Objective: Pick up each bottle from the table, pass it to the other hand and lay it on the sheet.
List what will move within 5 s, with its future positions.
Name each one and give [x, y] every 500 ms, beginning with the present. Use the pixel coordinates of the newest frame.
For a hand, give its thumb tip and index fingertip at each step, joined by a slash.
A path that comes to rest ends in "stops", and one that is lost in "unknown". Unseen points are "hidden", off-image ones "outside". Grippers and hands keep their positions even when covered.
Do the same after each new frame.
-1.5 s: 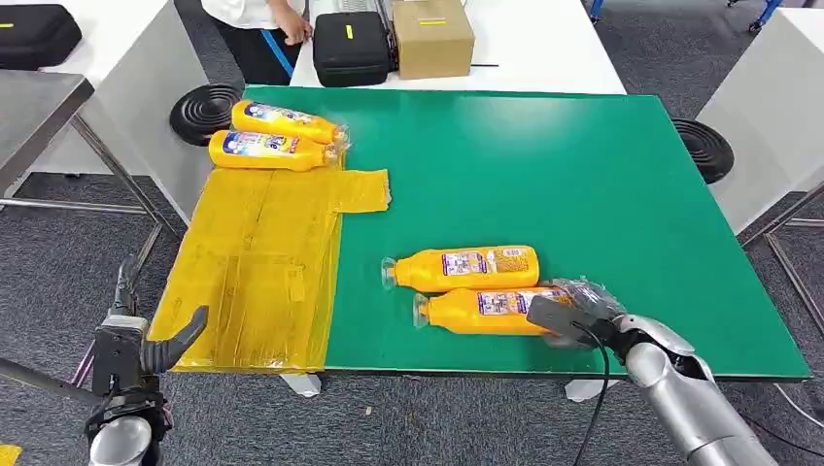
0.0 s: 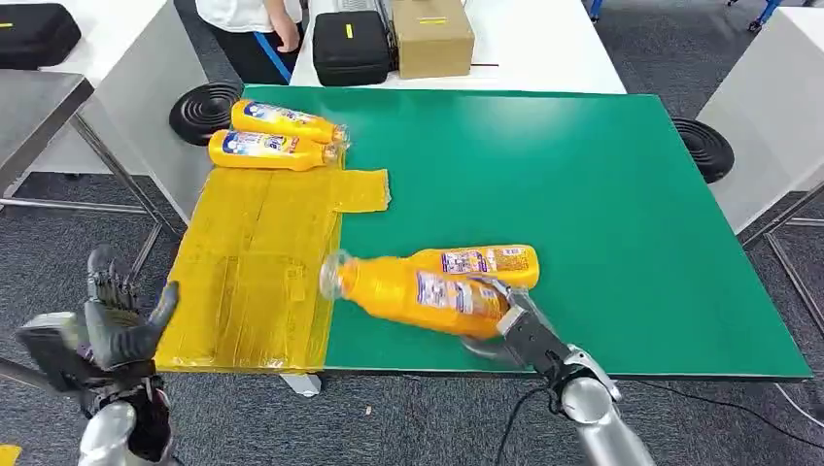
orange detergent bottle: [418, 295] [400, 274] [381, 254] [350, 266] [320, 289] [310, 296] [310, 299] [308, 300] [294, 279] [261, 230] [229, 181]
left robot hand: [174, 284]/[97, 251] [214, 294]/[154, 245] [254, 303]/[212, 238] [284, 309]/[251, 241] [297, 312]/[273, 237] [306, 311]/[290, 232] [310, 310]/[301, 243] [310, 308]/[305, 253] [301, 288]/[290, 238] [281, 244]/[255, 205] [260, 201]/[219, 171]
right robot hand: [463, 341]/[471, 277] [437, 326]/[451, 265] [410, 310]/[432, 254] [382, 322]/[401, 263] [361, 340]/[372, 281] [353, 348]/[360, 289] [348, 353]/[357, 294] [345, 355]/[357, 289] [353, 348]/[362, 273] [377, 333]/[368, 262] [401, 318]/[375, 252]
human hand on the left: [297, 36]/[294, 49] [295, 44]/[289, 57] [292, 51]/[285, 65] [287, 56]/[279, 71] [285, 57]/[276, 73] [281, 60]/[272, 75] [281, 60]/[272, 75] [284, 58]/[273, 75] [285, 60]/[273, 78] [282, 62]/[270, 79] [279, 64]/[267, 81]

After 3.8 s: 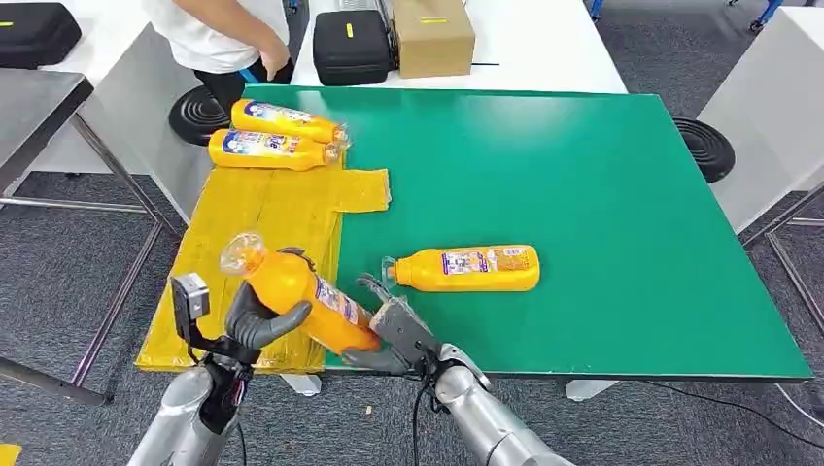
orange detergent bottle: [306, 299] [274, 250] [242, 201] [236, 190] [251, 239] [222, 284] [229, 292] [242, 283] [253, 275] stops
left robot hand: [309, 305]/[304, 251] [289, 262]/[269, 218] [268, 218]/[234, 185] [252, 213]/[232, 177] [244, 267]/[270, 215] [244, 312]/[270, 265] [253, 329]/[285, 282] [263, 321]/[297, 274] [273, 317]/[313, 270] stops
right robot hand: [344, 354]/[359, 277] [368, 339]/[366, 266] [391, 324]/[372, 256] [421, 311]/[413, 240] [455, 305]/[492, 224] [461, 325]/[507, 238] [459, 336]/[504, 248] [459, 341]/[502, 253] [456, 342]/[498, 255] stops
human hand on the left: [286, 59]/[274, 77] [283, 61]/[271, 79] [280, 63]/[268, 80] [278, 63]/[266, 80] [276, 59]/[266, 77] [274, 59]/[263, 77] [271, 61]/[259, 79] [265, 62]/[254, 80] [259, 59]/[249, 77] [245, 62]/[236, 79] [225, 70]/[218, 85]

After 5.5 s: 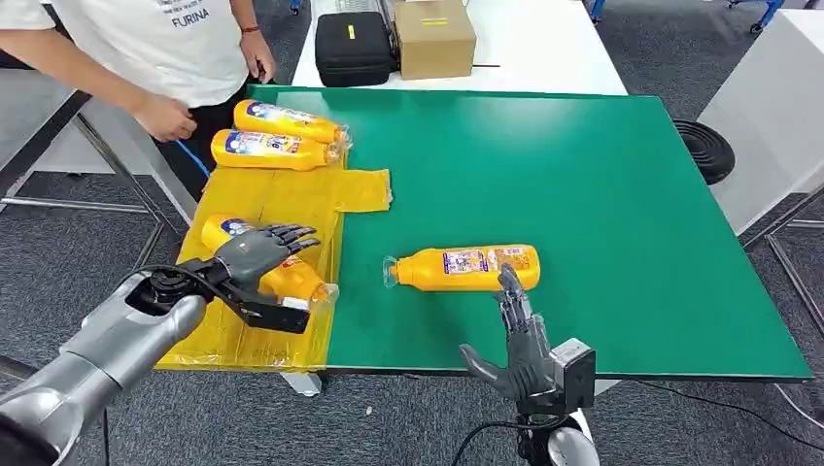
orange detergent bottle: [264, 261] [251, 272] [253, 272] [266, 217] [269, 193] [269, 180] stops
left robot hand: [279, 299]/[319, 242] [276, 300]/[317, 239] [265, 291]/[296, 223] [282, 297]/[289, 223] [284, 301]/[278, 226] [281, 304]/[264, 229] [279, 304]/[260, 230] [279, 304]/[260, 229] [281, 303]/[263, 228] [284, 302]/[268, 227] [287, 303]/[270, 228]
right robot hand: [463, 348]/[506, 265] [461, 348]/[502, 266] [454, 350]/[496, 268] [503, 323]/[531, 246] [514, 298]/[526, 227] [512, 275]/[507, 210] [499, 274]/[489, 211] [494, 284]/[488, 224] [501, 296]/[497, 239] [505, 305]/[499, 247] [501, 305]/[498, 250]
human hand on the left: [194, 122]/[187, 136] [206, 165]/[198, 191] [226, 207]/[196, 235] [231, 184]/[226, 209] [238, 130]/[235, 152] [245, 71]/[238, 90] [263, 34]/[254, 50] outside outside outside outside
human hand on the right: [254, 64]/[266, 81] [249, 57]/[260, 72] [247, 60]/[258, 75] [247, 63]/[256, 79] [254, 57]/[261, 73] [262, 49]/[268, 64] [280, 29]/[284, 43] outside outside outside outside

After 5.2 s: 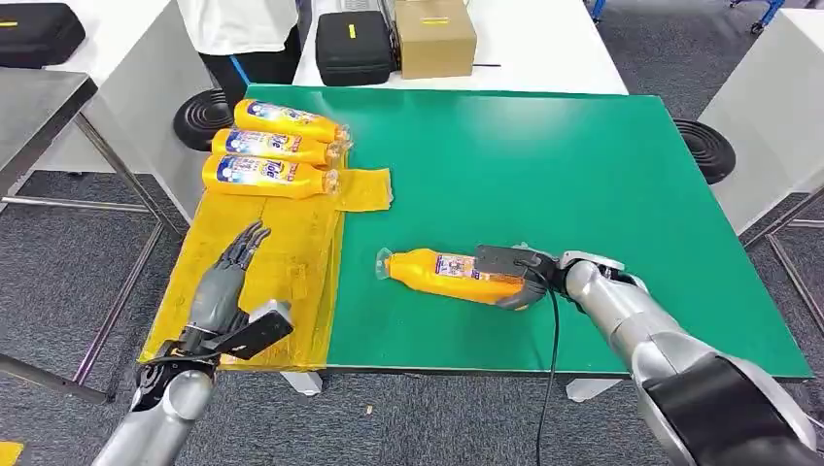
orange detergent bottle: [457, 275] [425, 248] [384, 255] [342, 271] [306, 286] [303, 293] [303, 295] [302, 294] [300, 294] [301, 293] [300, 286]
left robot hand: [287, 304]/[270, 229] [262, 300]/[213, 231] [276, 300]/[233, 229] [299, 302]/[272, 225] [314, 306]/[305, 222] [310, 316]/[314, 227] [311, 319]/[317, 229] [313, 316]/[316, 236] [316, 311]/[316, 247] [319, 311]/[318, 250] [324, 301]/[318, 244]
right robot hand: [498, 304]/[498, 251] [469, 291]/[475, 236] [430, 304]/[437, 246] [388, 323]/[396, 262] [351, 341]/[360, 277] [345, 347]/[352, 283] [344, 348]/[352, 284] [342, 347]/[351, 284] [339, 346]/[350, 283] [338, 345]/[348, 274] [342, 340]/[349, 265]
human hand on the left: outside outside outside outside outside [275, 44]/[269, 59] [267, 55]/[260, 71] [264, 56]/[257, 71] [261, 56]/[253, 72] [262, 55]/[254, 70] [267, 51]/[259, 65]
human hand on the right: outside [295, 14]/[299, 26] [292, 17]/[297, 29] [289, 20]/[294, 32] [286, 21]/[292, 35] [285, 23]/[290, 37] [285, 25]/[290, 39] [286, 27]/[292, 41] [287, 28]/[293, 43] [289, 23]/[300, 35] [293, 14]/[307, 24]

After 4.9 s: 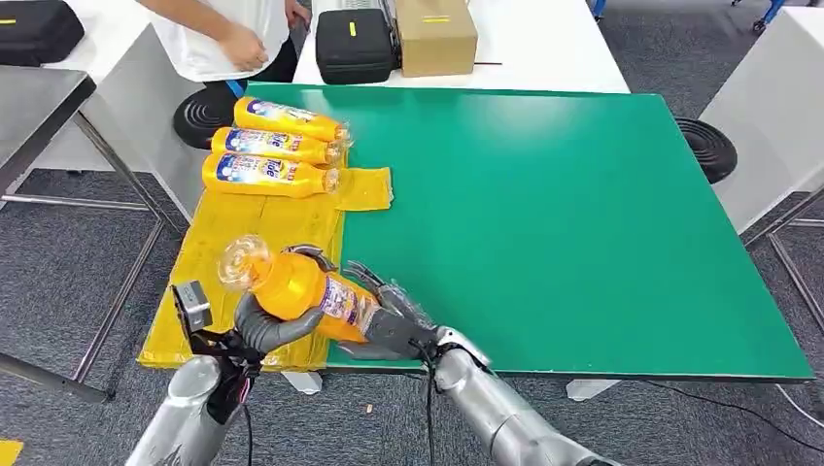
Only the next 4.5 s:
orange detergent bottle: [301, 293] [276, 234] [237, 192] [234, 246] [245, 278] [250, 278] stops
left robot hand: [321, 312]/[321, 250] [306, 251]/[277, 204] [260, 219]/[238, 169] [251, 279]/[277, 225] [261, 312]/[293, 262] [266, 313]/[299, 266] [270, 309]/[304, 266] [274, 310]/[313, 266] [274, 310]/[313, 265] [266, 304]/[303, 259]
right robot hand: [337, 344]/[345, 265] [362, 331]/[362, 268] [399, 316]/[399, 258] [446, 297]/[472, 227] [447, 299]/[492, 223] [444, 303]/[490, 228] [442, 308]/[487, 234] [442, 312]/[488, 239] stops
human hand on the left: [264, 53]/[256, 67] [279, 51]/[272, 64] [290, 55]/[284, 68] [294, 55]/[287, 68] [301, 58]/[293, 71] [301, 62]/[294, 75] [300, 66]/[292, 79] [297, 66]/[288, 79] [304, 66]/[296, 79] [304, 63]/[295, 77]
human hand on the right: [291, 17]/[306, 26] [300, 7]/[308, 18] [304, 5]/[309, 15] outside outside outside [313, 8]/[318, 17] outside outside outside

